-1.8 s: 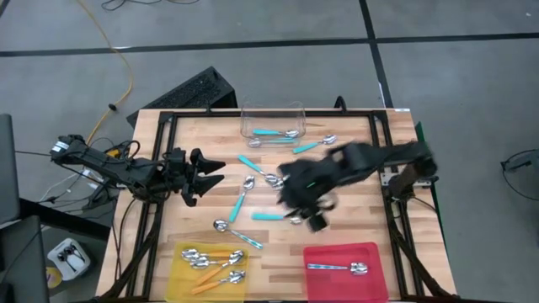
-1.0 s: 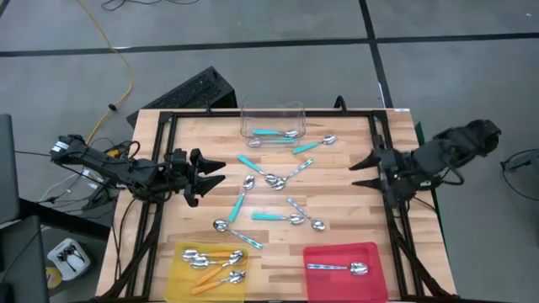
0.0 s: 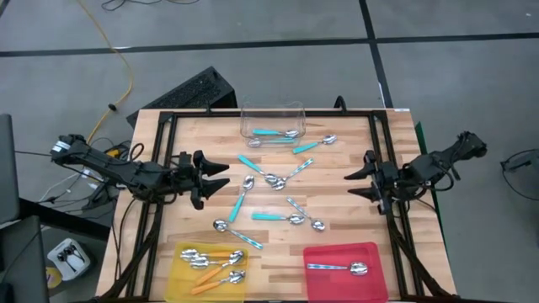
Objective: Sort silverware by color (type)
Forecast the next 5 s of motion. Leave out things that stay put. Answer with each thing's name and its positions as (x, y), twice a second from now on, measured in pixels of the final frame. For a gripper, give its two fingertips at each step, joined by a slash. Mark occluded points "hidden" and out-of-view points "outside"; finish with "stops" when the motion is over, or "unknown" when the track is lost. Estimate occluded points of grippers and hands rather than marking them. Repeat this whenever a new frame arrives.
spoon with blue-and-white patterned handle: (307, 215) (307, 215) (307, 215) (307, 215) (307, 215) (307, 215) (307, 215) (307, 214) (308, 211) (301, 202) (311, 221)
robot's left gripper: (229, 167)/(230, 180) (229, 170)/(229, 182) (232, 173)/(232, 185) (234, 169)/(236, 181) (236, 171)/(239, 183) stops
robot's right gripper: (347, 191)/(345, 179) (344, 194)/(341, 183) (331, 197)/(331, 187) (322, 194)/(323, 185) (310, 195)/(313, 186) (295, 202)/(299, 194) (295, 211)/(299, 202) (297, 208)/(300, 203) (298, 203)/(298, 202) (289, 194)/(290, 193) (277, 204)/(278, 203)

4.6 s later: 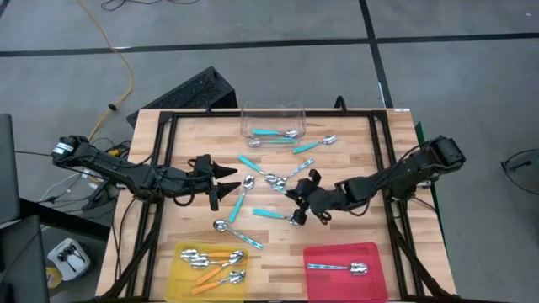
spoon with blue-and-white patterned handle: (299, 200) (314, 226) (328, 252) (343, 278) (353, 274) (349, 269) (344, 263) (341, 263) stops
robot's left gripper: (237, 171)/(241, 182) (237, 171)/(241, 182) (238, 171)/(241, 182) (238, 171)/(241, 182) (238, 171)/(241, 182) (238, 171)/(241, 182) (237, 170)/(241, 180) (237, 170)/(241, 180) (237, 170)/(241, 181) (237, 170)/(238, 181) (224, 163)/(226, 174)
robot's right gripper: (286, 194)/(286, 193) (277, 210)/(277, 208) (298, 258)/(298, 256) (329, 278)/(328, 276) (339, 274)/(339, 272) (336, 267)/(336, 265) (330, 264)/(331, 262) (329, 264)/(329, 260) (324, 269)/(323, 259) (315, 252)/(314, 240) (300, 209)/(301, 199)

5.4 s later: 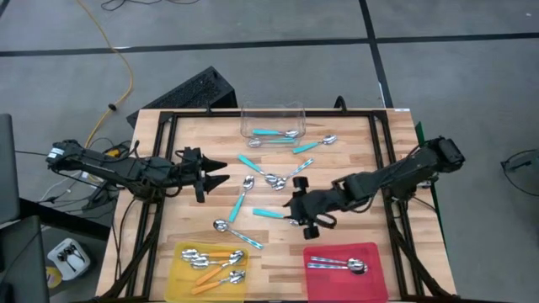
spoon with turquoise handle: (279, 216) (279, 216) (279, 216) (279, 216) (279, 216) (279, 216) (279, 216) (279, 213) (280, 200) (279, 159) (278, 144)
robot's right gripper: (285, 216)/(283, 206) (320, 196)/(318, 185) (332, 177)/(332, 166) (324, 184)/(323, 173) (295, 191)/(295, 181) (273, 214)/(273, 205) (271, 217)/(272, 209) (275, 213)/(276, 209) (272, 205)/(273, 202) (275, 153)/(277, 150) (272, 122)/(273, 119)

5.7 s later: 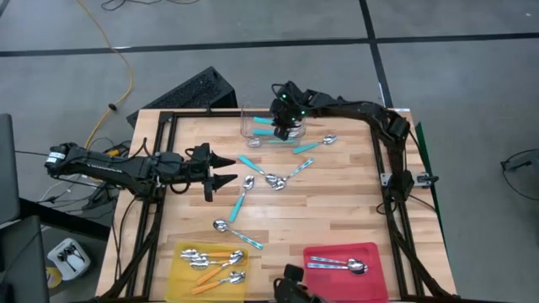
robot's left gripper: (235, 163)/(237, 175) (235, 163)/(237, 175) (235, 163)/(237, 175) (236, 167)/(237, 179) (235, 200)/(233, 212) (235, 194)/(234, 206) (235, 187)/(233, 201) (235, 186)/(234, 199) (235, 180)/(234, 193) (235, 170)/(236, 181) (235, 169)/(237, 180)
robot's right gripper: (272, 125)/(273, 123) (273, 123)/(275, 119) (277, 112)/(279, 106) (330, 106)/(331, 98) (377, 135)/(378, 127) (369, 148)/(369, 141) (338, 175)/(335, 168) (322, 198)/(319, 190) (329, 185)/(326, 177) (346, 179)/(344, 170) (336, 177)/(335, 168)

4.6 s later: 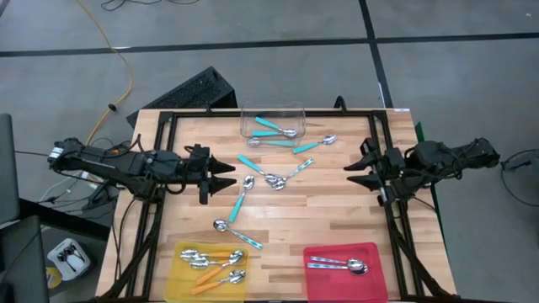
spoon with turquoise handle: (242, 199) (242, 199) (242, 199) (242, 199) (242, 199) (242, 199) (242, 199) (242, 199) (242, 200) (245, 203) (253, 205)
robot's left gripper: (235, 169)/(237, 180) (235, 170)/(236, 181) (238, 177)/(243, 189) (244, 180)/(251, 190) (244, 184)/(253, 193) (239, 186)/(247, 195) (239, 187)/(247, 196) (238, 192)/(246, 201) (241, 198)/(242, 200) (244, 199)/(245, 200) (254, 201)/(254, 202)
robot's right gripper: (346, 179)/(344, 170) (334, 178)/(333, 169) (331, 181)/(330, 173) stops

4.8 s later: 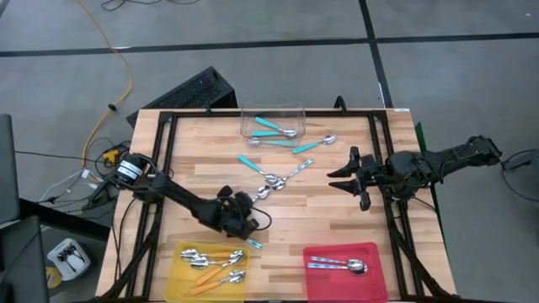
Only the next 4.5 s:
spoon with turquoise handle: (248, 205) (261, 204) (269, 178) (271, 143) (264, 125) (263, 118) (262, 117) (264, 119) (267, 122) (269, 122)
robot's left gripper: (250, 201)/(251, 202) (263, 203)/(264, 204) (270, 177)/(271, 179) (273, 138)/(273, 139) (265, 124)/(266, 125) (264, 114)/(264, 115) (263, 114)/(264, 115) (262, 117)/(262, 118) (269, 126)/(270, 127) (271, 124)/(271, 125)

